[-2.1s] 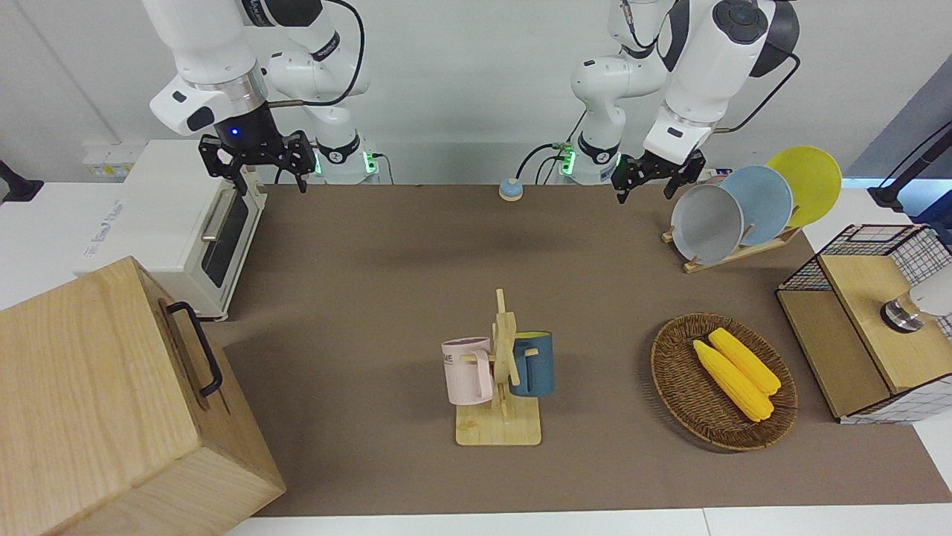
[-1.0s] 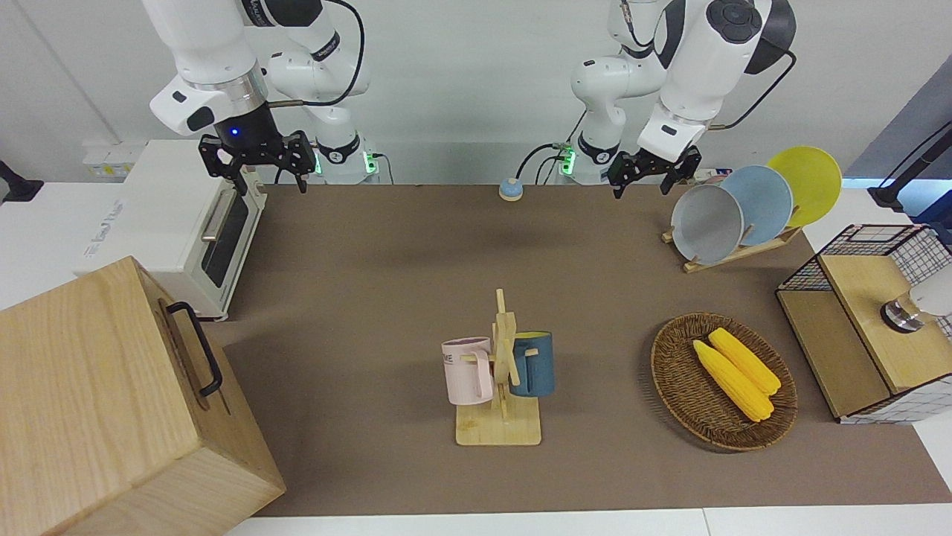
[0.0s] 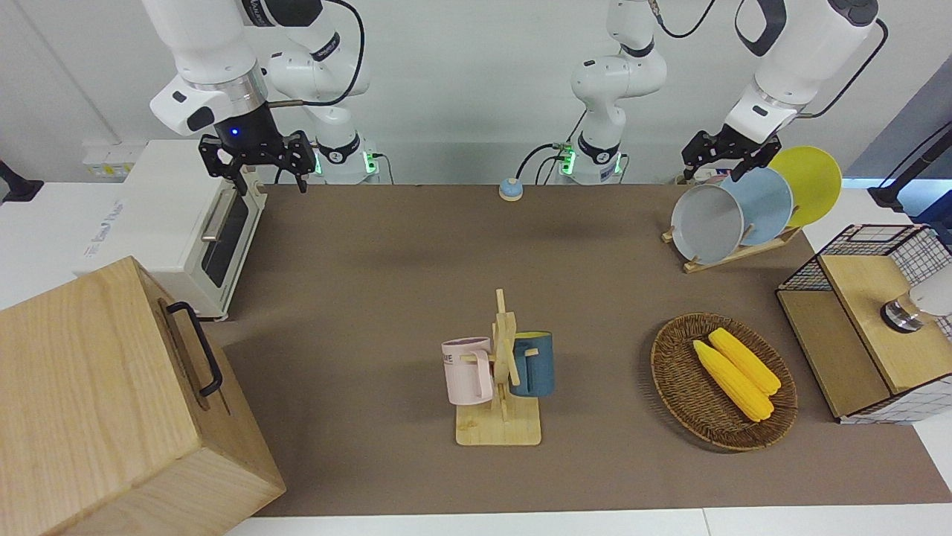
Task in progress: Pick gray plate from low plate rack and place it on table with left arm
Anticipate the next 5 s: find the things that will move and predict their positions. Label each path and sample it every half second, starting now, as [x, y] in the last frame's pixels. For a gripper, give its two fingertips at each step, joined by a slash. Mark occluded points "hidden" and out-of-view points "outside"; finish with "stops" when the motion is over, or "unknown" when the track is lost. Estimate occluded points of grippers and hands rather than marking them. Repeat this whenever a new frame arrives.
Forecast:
robot's left gripper: [693, 176]/[737, 177] [707, 173]/[751, 174] [712, 175]/[754, 176] [712, 182]/[753, 183] [703, 192]/[742, 193] [704, 197]/[743, 199] [701, 201]/[740, 203] [701, 205]/[734, 206] [716, 208]/[720, 209] stops

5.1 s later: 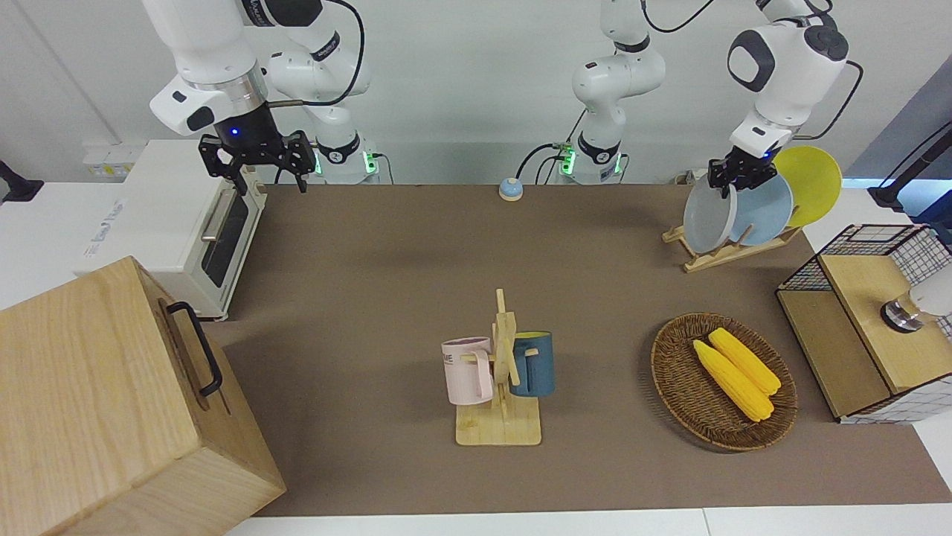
gray plate: [710, 213] [702, 199] [690, 186] [661, 191] [642, 204] [627, 214] [616, 224] [611, 232] [610, 235] [612, 237] [613, 246]
robot's left gripper: [722, 197]/[726, 197] [726, 177]/[730, 177] [705, 170]/[709, 171] [678, 175]/[681, 176] [661, 188]/[664, 189] [643, 204]/[645, 204] [632, 212]/[634, 213] [628, 223]/[630, 223] [625, 225]/[629, 226] [622, 219]/[640, 228] [630, 219]/[652, 229]

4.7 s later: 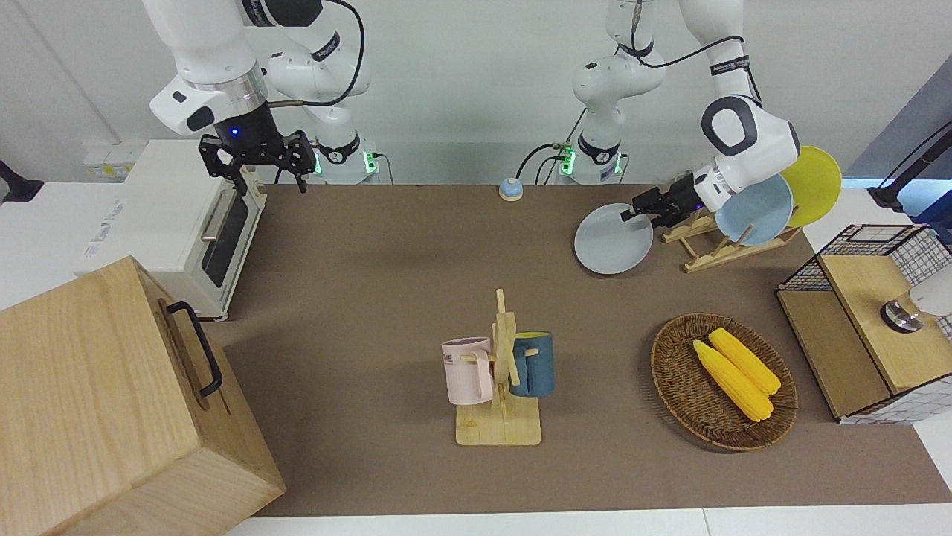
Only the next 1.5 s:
robot's left gripper: [623, 219]/[643, 228] [630, 219]/[655, 228] [619, 202]/[652, 205] [614, 181]/[654, 179]

